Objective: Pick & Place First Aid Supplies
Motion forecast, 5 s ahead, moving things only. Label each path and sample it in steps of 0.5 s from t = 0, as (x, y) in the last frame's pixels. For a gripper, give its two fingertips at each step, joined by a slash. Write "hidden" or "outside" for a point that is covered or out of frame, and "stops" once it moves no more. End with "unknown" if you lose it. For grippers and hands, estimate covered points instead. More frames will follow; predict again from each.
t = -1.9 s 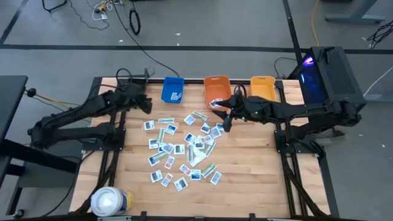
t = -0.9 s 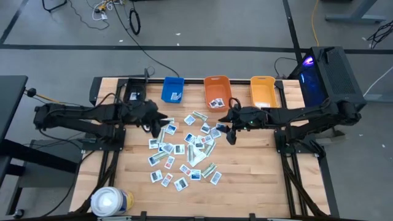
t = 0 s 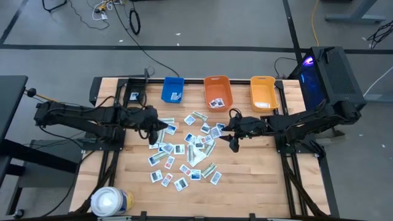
robot's left gripper: (169, 125)/(169, 126) (169, 123)/(169, 123) (169, 122)/(169, 122) (170, 121)/(171, 124) (181, 128)/(182, 135) (188, 139)/(187, 146) (194, 144)/(192, 150) (193, 142)/(192, 149) (191, 144)/(190, 150) (191, 145)/(190, 147) (191, 146)/(191, 146)
robot's right gripper: (220, 138)/(221, 130) (214, 134)/(216, 127) (208, 134)/(210, 126) (208, 134)/(209, 126) (208, 134)/(209, 126) (210, 134)/(211, 126) stops

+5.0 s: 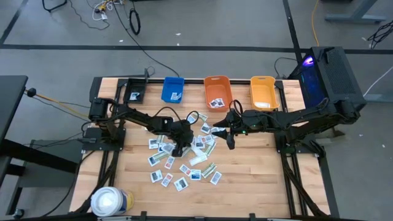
long green-and-white wrapped bandage: (185, 151) (193, 142) (196, 124) (200, 106) (208, 98) (214, 108) (214, 107) (215, 107) (217, 104) (227, 96) hidden
robot's left gripper: (191, 146)/(191, 146) (197, 137)/(197, 137) (198, 115)/(198, 115) (203, 95)/(203, 95) (210, 88)/(210, 88) (217, 99)/(217, 99) (218, 99)/(218, 99) (218, 99)/(218, 100) (216, 90)/(217, 98) (213, 88)/(215, 96) (212, 88)/(214, 97)
robot's right gripper: (212, 133)/(213, 126) (212, 133)/(213, 126) (213, 126)/(215, 118) (214, 113)/(218, 106) (214, 105)/(218, 100) (214, 107)/(218, 102) (214, 109)/(217, 106) (215, 109)/(215, 108) (218, 106)/(218, 106) (231, 97)/(231, 97) (254, 96)/(254, 96)

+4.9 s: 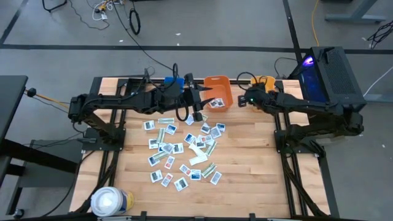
robot's left gripper: (212, 88)/(214, 97) (201, 87)/(203, 95) (190, 83)/(192, 90) (190, 83)/(192, 90) (189, 84)/(191, 92) stops
robot's right gripper: (250, 94)/(250, 94) (264, 95)/(264, 95) (269, 94)/(270, 94) (266, 94)/(273, 95) (247, 97)/(254, 95) (230, 108)/(235, 105) (220, 121)/(222, 116) (216, 132)/(217, 126) stops

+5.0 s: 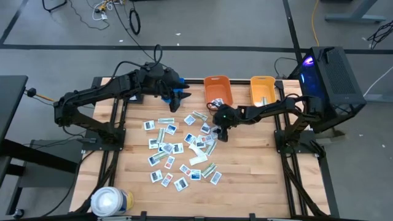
white packet with grey print: (215, 133) (215, 133) (215, 132) (215, 131) (215, 127) (215, 111) (218, 98) (222, 90) (222, 90) (221, 95) (221, 100)
robot's right gripper: (213, 132)/(214, 124) (214, 133)/(215, 126) (215, 131)/(215, 128) (215, 129)/(215, 129) (214, 123)/(214, 123) (216, 105)/(216, 105) (221, 94)/(221, 94) (225, 89)/(225, 89) (226, 88)/(226, 88) (224, 90)/(226, 89) (215, 104)/(219, 98)

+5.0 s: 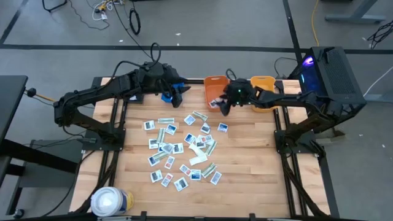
small blue-and-white packet: (223, 128) (223, 128) (223, 128) (223, 128) (222, 128) (221, 127) (220, 123) (218, 118) (218, 114) (225, 110) (225, 113)
robot's left gripper: (187, 80)/(190, 87) (187, 80)/(190, 87) (187, 80)/(190, 87) (187, 80)/(190, 87) (187, 80)/(190, 87) (188, 79)/(191, 86) (191, 82)/(193, 89) (183, 86)/(184, 93) (178, 92)/(178, 99) (187, 95)/(184, 103) (203, 103)/(199, 111)
robot's right gripper: (215, 104)/(219, 98) (217, 130)/(218, 123) (220, 133)/(220, 126) (222, 135)/(223, 128) (223, 132)/(223, 130) (221, 130)/(221, 130) (219, 126)/(219, 126) (220, 117)/(220, 117) (214, 113)/(214, 113) (227, 111)/(227, 111) (230, 113)/(230, 113)

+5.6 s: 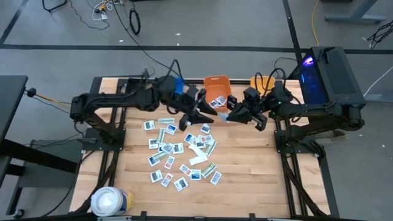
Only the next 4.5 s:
small blue-and-white packet: (223, 117) (223, 119) (222, 121) (222, 123) (222, 123) (222, 123) (218, 118) (212, 113) (206, 111) (196, 108)
robot's left gripper: (218, 114)/(214, 121) (220, 113)/(217, 120) (220, 120)/(216, 127) (220, 119)/(217, 125) (219, 122)/(218, 122) (219, 122)/(218, 122) (216, 115)/(216, 115) (206, 108)/(206, 108) (203, 105)/(203, 105) (193, 106)/(193, 106)
robot's right gripper: (227, 118)/(227, 118) (225, 123)/(225, 123) (225, 123)/(225, 123) (225, 123)/(225, 123) (225, 123)/(225, 123) (225, 123)/(223, 121) (230, 125)/(222, 120) (221, 119)/(218, 115) (215, 114)/(215, 113) (214, 113)/(214, 113)

